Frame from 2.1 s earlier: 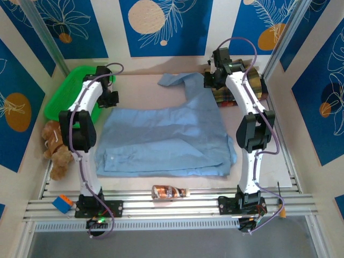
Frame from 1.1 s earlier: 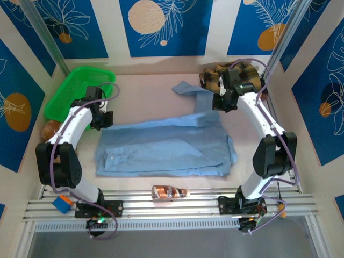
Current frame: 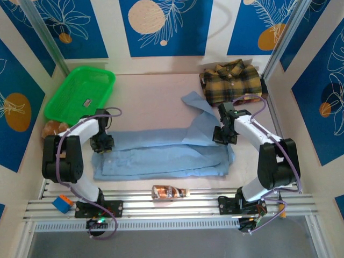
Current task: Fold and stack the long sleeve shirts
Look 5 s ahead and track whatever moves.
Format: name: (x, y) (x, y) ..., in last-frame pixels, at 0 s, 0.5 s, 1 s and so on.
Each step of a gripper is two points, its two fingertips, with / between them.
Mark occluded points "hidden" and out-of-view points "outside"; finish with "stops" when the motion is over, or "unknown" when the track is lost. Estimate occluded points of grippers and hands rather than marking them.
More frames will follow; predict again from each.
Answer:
light blue long sleeve shirt: (170, 147) (170, 147) (170, 147) (170, 147) (170, 143) (170, 139) (168, 136) (164, 135) (161, 140) stops
robot's left gripper: (103, 152)/(107, 151) (105, 126)/(122, 120) (150, 129)/(165, 125) (149, 140)/(163, 137) (149, 141)/(163, 137) (149, 139)/(162, 134) (147, 131)/(160, 125) (145, 128)/(157, 120) (139, 116)/(150, 105) (129, 122)/(140, 111) (126, 130)/(138, 119)
robot's right gripper: (220, 142)/(220, 142) (211, 116)/(227, 120) (197, 92)/(211, 92) (190, 100)/(203, 98) (188, 102)/(194, 101) (190, 88)/(190, 88) (185, 69)/(185, 69) (176, 93)/(176, 93) (160, 125)/(160, 125) (156, 136)/(157, 136) (161, 120)/(161, 120)

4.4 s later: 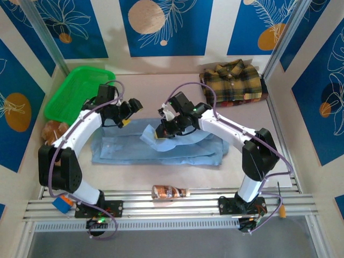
robot's left gripper: (130, 120)/(141, 109) (126, 129)/(138, 118) (126, 135)/(138, 124) (126, 131)/(138, 120) (126, 131)/(137, 120) (134, 132)/(146, 123) (127, 128)/(140, 118) (122, 120)/(136, 110) (135, 118)/(150, 111) (150, 111)/(161, 111) (159, 113)/(167, 115)
robot's right gripper: (157, 137)/(157, 137) (159, 127)/(159, 127) (168, 100)/(168, 100) (158, 115)/(158, 115) (159, 116)/(159, 116) (179, 80)/(179, 80) (160, 110)/(160, 111) (157, 123)/(157, 124) (177, 99)/(186, 108) (188, 114)/(204, 121) (186, 126)/(202, 131)

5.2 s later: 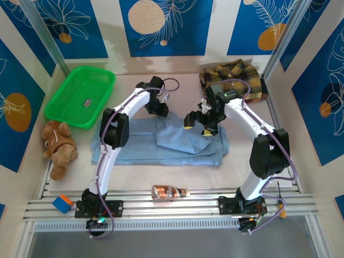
robot's left gripper: (161, 115)/(166, 117) (165, 116)/(166, 116) (154, 102)/(154, 102) (124, 111)/(124, 111) (120, 119)/(120, 119) (120, 118)/(120, 118) (123, 109)/(124, 109) (126, 100)/(126, 99) (126, 95)/(126, 94) (120, 107)/(121, 107) (115, 121)/(115, 121)
robot's right gripper: (186, 128)/(202, 133) (187, 129)/(203, 134) (185, 128)/(201, 134) (183, 131)/(199, 136) (182, 131)/(197, 135) (192, 127)/(207, 132) (197, 120)/(211, 125) (205, 139)/(212, 144) (203, 133)/(207, 137) (207, 129)/(208, 130) (208, 131)/(208, 131)

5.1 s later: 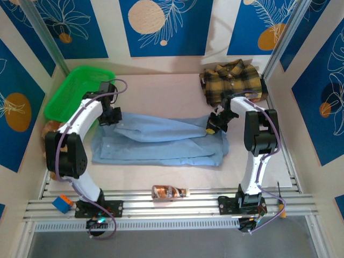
light blue long sleeve shirt: (160, 140) (160, 141) (158, 141) (158, 141) (157, 141) (157, 141) (155, 140) (152, 136) stops
robot's left gripper: (114, 122)/(115, 122) (112, 126)/(113, 126) (108, 128)/(109, 128) (101, 128)/(111, 128) (133, 116)/(135, 116) (126, 134)/(127, 133) (125, 135)/(126, 134) (125, 140)/(126, 139) (122, 137)/(126, 134) (119, 150)/(123, 148) (118, 152)/(121, 150)
robot's right gripper: (208, 132)/(208, 132) (207, 131)/(207, 131) (204, 131)/(207, 132) (203, 127)/(210, 131) (191, 125)/(192, 126) (194, 131)/(194, 131) (192, 122)/(192, 122) (181, 94)/(182, 95) (176, 90)/(179, 94) (178, 86)/(180, 88) (178, 107)/(180, 109)

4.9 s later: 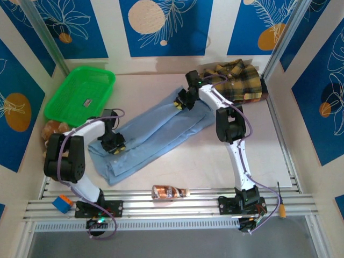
robot's left gripper: (118, 152)/(122, 149) (116, 150)/(121, 147) (119, 128)/(125, 125) (125, 132)/(131, 129) (124, 139)/(129, 137) (122, 143)/(128, 141) (122, 144)/(128, 141) (121, 145)/(127, 143) (120, 146)/(125, 143) (119, 146)/(125, 142) (116, 143)/(124, 136)
robot's right gripper: (176, 105)/(177, 106) (190, 111)/(192, 113) (194, 87)/(200, 93) (189, 95)/(193, 98) (192, 108)/(197, 111) (197, 111)/(198, 111) (195, 107)/(200, 111) (196, 110)/(197, 110) (198, 113)/(198, 113) (191, 103)/(191, 103) (187, 91)/(192, 99)

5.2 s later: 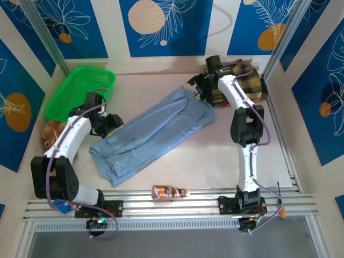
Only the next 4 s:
light blue long sleeve shirt: (150, 135) (148, 134) (146, 133) (148, 126) (150, 121) stops
robot's left gripper: (112, 133)/(121, 126) (111, 135)/(120, 133) (111, 148)/(120, 146) (122, 153)/(131, 149) (131, 151)/(141, 145) (115, 164)/(127, 157) (119, 171)/(129, 165) (121, 171)/(127, 167) (128, 165)/(128, 165)
robot's right gripper: (188, 87)/(195, 96) (182, 125)/(184, 126) (175, 127)/(177, 127) (167, 100)/(170, 103) (166, 88)/(171, 97) (167, 139)/(178, 145) (166, 163)/(177, 168) (164, 165)/(171, 168) (166, 166)/(167, 166)

